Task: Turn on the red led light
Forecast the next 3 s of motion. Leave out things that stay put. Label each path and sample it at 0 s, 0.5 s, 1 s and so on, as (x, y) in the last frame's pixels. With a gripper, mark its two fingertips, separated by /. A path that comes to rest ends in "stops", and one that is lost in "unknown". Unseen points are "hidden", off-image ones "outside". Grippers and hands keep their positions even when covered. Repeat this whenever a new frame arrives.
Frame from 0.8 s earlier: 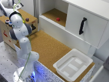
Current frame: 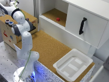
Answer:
robot gripper: (4, 16)/(5, 17) (5, 18)/(5, 18) (5, 19)/(6, 19) (6, 20)/(7, 20) (7, 19)/(8, 19) (7, 19)/(8, 19) (8, 18)/(9, 19)

